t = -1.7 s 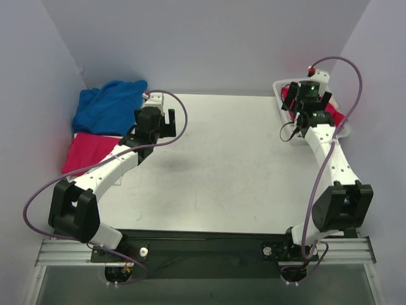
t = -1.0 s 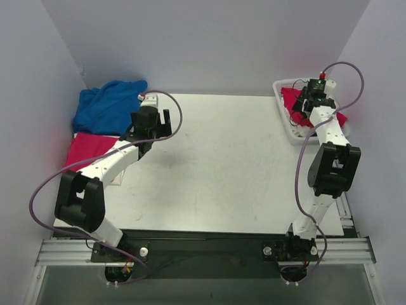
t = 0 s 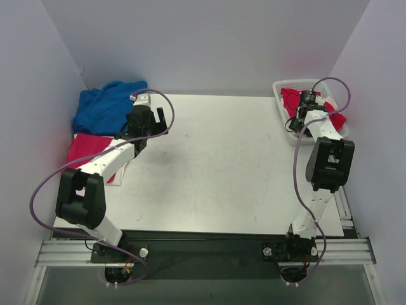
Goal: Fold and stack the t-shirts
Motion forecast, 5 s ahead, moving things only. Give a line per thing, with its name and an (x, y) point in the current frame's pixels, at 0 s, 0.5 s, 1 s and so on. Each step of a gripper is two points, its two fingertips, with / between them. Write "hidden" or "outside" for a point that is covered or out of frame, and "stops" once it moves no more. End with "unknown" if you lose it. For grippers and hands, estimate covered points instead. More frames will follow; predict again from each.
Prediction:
cream t-shirt: (311, 121) (311, 121) (311, 121) (303, 116) (301, 116) (303, 105) (297, 82) (276, 95) (258, 131) (242, 171) (237, 184)
crumpled red t-shirt: (313, 109) (313, 109) (313, 109) (316, 113) (316, 114) (322, 116) (322, 118) (317, 118) stops
robot's left gripper: (145, 128)/(164, 125) (146, 130)/(164, 127) (146, 131)/(165, 128) (149, 132)/(167, 128) (150, 131)/(168, 127) (151, 130)/(169, 126) (151, 129)/(169, 125) (151, 133)/(168, 128) (150, 135)/(167, 131) (181, 162)/(189, 162) (205, 199)/(214, 203)
robot's right gripper: (297, 131)/(308, 135) (300, 130)/(308, 131) (303, 129)/(305, 129) (322, 95)/(324, 96) (307, 92)/(309, 93) (330, 47)/(333, 48) (310, 33)/(314, 34) (308, 9)/(312, 9) (277, 70)/(281, 70) (274, 125)/(277, 125) (282, 137)/(284, 138)

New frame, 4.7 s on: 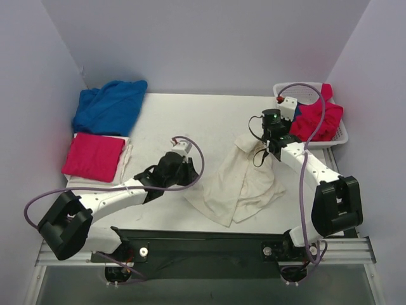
cream t-shirt: (237, 184) (238, 183) (239, 183) (239, 182) (239, 182) (239, 182) (239, 182) (236, 178) (223, 157) (207, 131) (185, 137)
robot's left gripper: (196, 176)/(198, 176) (209, 205)/(221, 212) (222, 213)/(233, 223) (223, 216)/(232, 225) (224, 217)/(231, 224) (220, 219)/(228, 227) (224, 221)/(224, 221) (205, 204)/(205, 204) (148, 127)/(148, 127) (87, 76)/(87, 76) (49, 81)/(49, 81)
robot's right gripper: (282, 128)/(284, 129) (281, 138)/(283, 139) (286, 141)/(288, 142) (290, 145)/(292, 146) (290, 145)/(292, 146) (291, 146)/(293, 147) (291, 147)/(293, 148) (293, 144)/(295, 145) (310, 117)/(313, 119) (322, 102)/(325, 104) (318, 127)/(321, 128)

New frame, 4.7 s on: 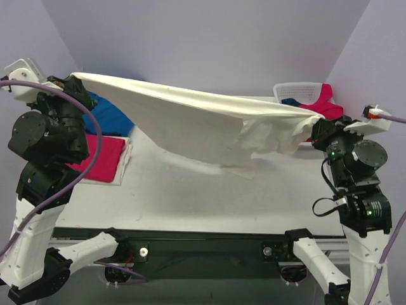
cream t-shirt: (202, 126) (175, 145) (197, 169) (209, 173) (209, 163) stops
robot's left gripper: (72, 74)/(72, 74) (39, 79)/(40, 79) (100, 97)/(100, 97) (127, 129)/(128, 129) (133, 115)/(133, 115) (136, 113)/(136, 113) (137, 114)/(137, 114) (138, 116)/(138, 116) (138, 118)/(138, 118) stops
robot's right gripper: (317, 117)/(320, 118) (318, 125)/(321, 125) (284, 106)/(286, 107) (262, 125)/(264, 126) (258, 101)/(272, 106) (256, 124)/(263, 127) (250, 134)/(255, 137) (246, 134)/(252, 136) (249, 132)/(255, 133) (247, 135)/(253, 136) (246, 134)/(252, 136)

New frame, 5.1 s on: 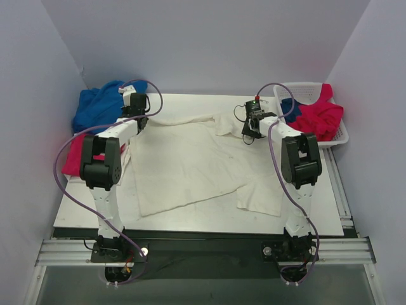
cream t-shirt: (209, 161) (209, 161) (209, 161) (209, 161) (199, 153) (196, 142) (196, 152) (157, 178) (134, 194) stops
robot's left gripper: (136, 119)/(136, 119) (135, 119)/(135, 119) (135, 118)/(135, 118) (134, 117)/(134, 117) (124, 100)/(124, 100) (105, 81)/(106, 81) (56, 100)/(56, 100) (107, 69)/(107, 69) (128, 113)/(128, 113) (120, 112)/(120, 112) (113, 114)/(113, 114)
robot's right gripper: (247, 134)/(252, 136) (247, 136)/(251, 137) (250, 136)/(251, 137) (258, 116)/(260, 116) (269, 101)/(271, 102) (309, 88)/(312, 89) (353, 107)/(356, 107) (330, 35)/(333, 35) (237, 114)/(243, 114) (187, 164)/(196, 160) (173, 205)/(183, 197)

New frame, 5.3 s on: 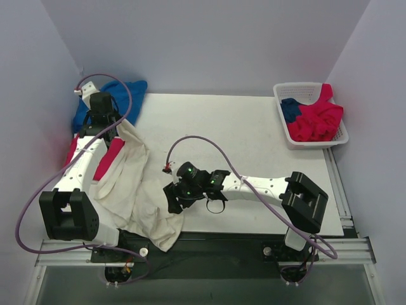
cream t-shirt: (133, 194) (133, 194) (133, 194) (133, 194) (133, 194) (133, 194) (134, 194) (140, 190) (154, 185) stops
robot's left gripper: (113, 115)/(113, 115) (112, 117)/(112, 117) (109, 118)/(109, 118) (109, 118)/(109, 118) (109, 118)/(109, 118) (108, 118)/(108, 118) (109, 118)/(109, 118) (110, 117)/(110, 117) (123, 120)/(123, 120) stops
robot's right gripper: (169, 211)/(178, 203) (166, 219)/(173, 212) (167, 216)/(174, 211) (166, 218)/(173, 214) (165, 215)/(172, 211) (165, 216)/(169, 214) (170, 215)/(171, 214) (192, 183)/(194, 183) (209, 153)/(212, 152) (204, 155)/(215, 152) (204, 155)/(212, 153)

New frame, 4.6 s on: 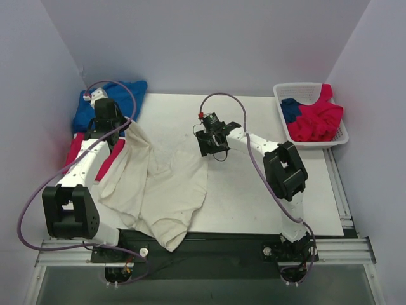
cream t-shirt: (156, 185) (156, 185) (156, 185) (156, 185) (156, 185) (158, 184) (184, 176) (215, 148) (224, 145) (217, 160) (204, 130)
robot's left gripper: (125, 120)/(125, 120) (125, 120)/(125, 120) (125, 120)/(125, 120) (124, 120)/(124, 120) (123, 120)/(123, 120) (123, 121)/(123, 121) (125, 114)/(125, 114) (127, 99)/(127, 99) (90, 103)/(90, 103) (111, 90)/(111, 90) (127, 88)/(127, 88)
robot's right gripper: (203, 154)/(214, 152) (204, 155)/(211, 153) (204, 156)/(210, 154) (200, 160)/(208, 156) (206, 159)/(210, 158) (214, 158)/(216, 157) (249, 133)/(251, 132) (292, 91)/(295, 91) (378, 120)/(381, 120) (323, 64)/(327, 63) (281, 51)/(284, 51)

